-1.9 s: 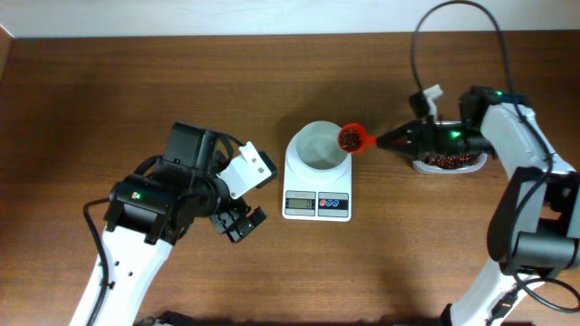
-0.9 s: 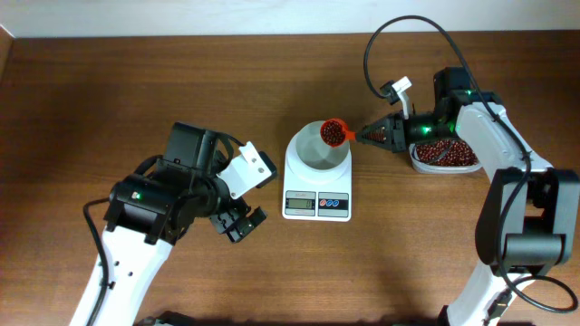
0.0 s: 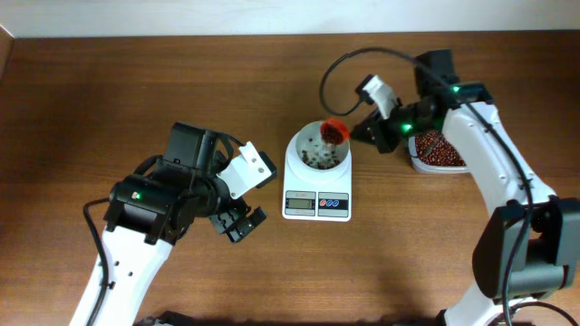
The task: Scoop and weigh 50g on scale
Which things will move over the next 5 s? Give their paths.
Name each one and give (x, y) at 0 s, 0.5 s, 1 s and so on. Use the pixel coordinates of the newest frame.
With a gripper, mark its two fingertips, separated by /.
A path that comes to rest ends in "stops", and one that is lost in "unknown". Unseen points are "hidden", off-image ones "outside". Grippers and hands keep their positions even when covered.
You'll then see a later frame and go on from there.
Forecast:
orange measuring scoop: (353, 134) (345, 135) (347, 133) (369, 128) (420, 112) (433, 127) (445, 141) (458, 152) (462, 153) (475, 156) (457, 151)
robot's right gripper: (351, 134)/(351, 134) (344, 138)/(345, 138) (343, 133)/(343, 133) (343, 133)/(343, 132) (414, 113)/(415, 113) (469, 142)/(469, 142) (465, 147)/(465, 147) (447, 156)/(447, 156) (456, 154)/(456, 154) (469, 155)/(469, 155) (484, 155)/(484, 155)

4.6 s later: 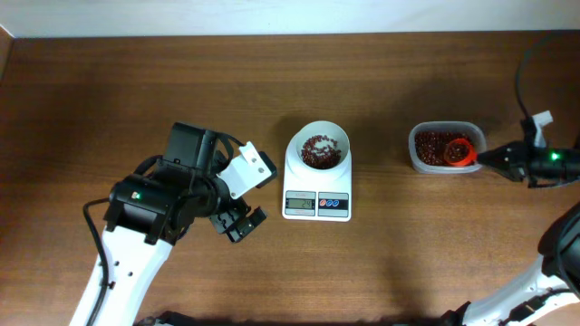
orange measuring scoop: (478, 157) (451, 149) (424, 142) (397, 135) (361, 136) (346, 136) stops
robot's right gripper: (479, 159)/(479, 159) (484, 153)/(484, 153) (482, 149)/(482, 149) (403, 137)/(403, 137) (364, 134)/(364, 134) (350, 136)/(350, 136) (349, 139)/(349, 139) (350, 139)/(350, 139) (352, 136)/(352, 136) (351, 141)/(351, 141) (352, 135)/(352, 135)

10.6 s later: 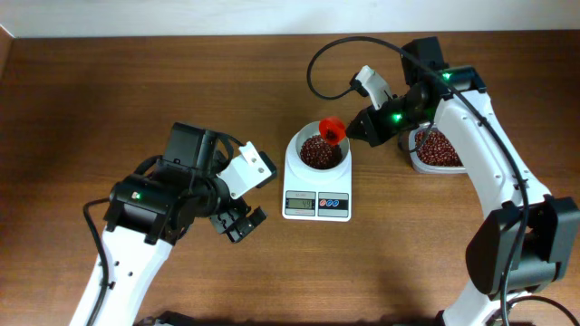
orange measuring scoop: (349, 132) (349, 132) (408, 142) (468, 152) (474, 148) hidden (503, 205) (477, 213) (435, 226) (419, 232) (417, 233)
robot's right gripper: (349, 132)/(349, 132) (348, 132)/(348, 132) (358, 128)/(358, 127) (463, 152)/(463, 152) (470, 143)/(470, 143) (483, 100)/(483, 100) outside (446, 216)/(447, 216) (434, 218)/(439, 225) (431, 197)/(453, 227) (468, 157)/(503, 166)

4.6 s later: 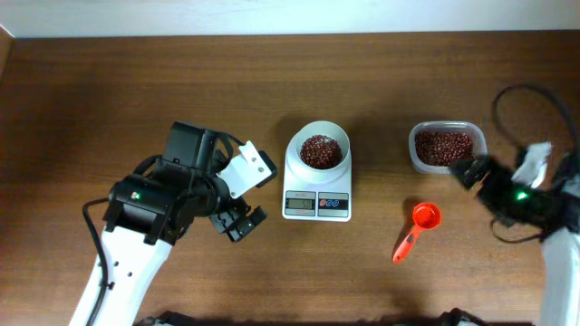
robot's left gripper: (236, 175)/(265, 215) (236, 175)/(265, 215) (236, 175)/(265, 215) (236, 175)/(265, 215) (236, 175)/(265, 215) (236, 175)/(265, 215) (236, 175)/(265, 215) (236, 175)/(265, 215) (236, 175)/(265, 215) (197, 241)/(232, 289) (159, 272)/(207, 309)
robot's right gripper: (453, 165)/(478, 191) (465, 157)/(500, 166) (451, 213)/(506, 208) (431, 194)/(480, 189) (421, 193)/(465, 192) (418, 196)/(461, 197) (418, 197)/(466, 196) stops

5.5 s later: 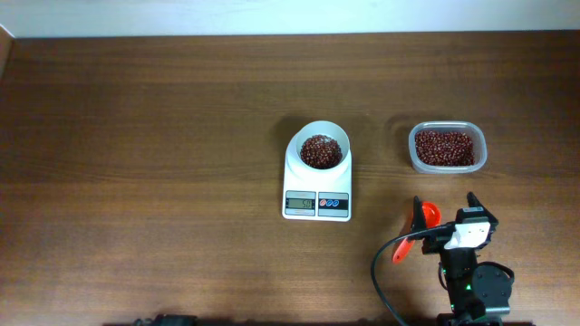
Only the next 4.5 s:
robot's left gripper: (147, 316)/outside (134, 292)/(199, 311) (142, 220)/(196, 219) (153, 203)/(202, 201) (154, 201)/(203, 198) (160, 199)/(209, 200) stops

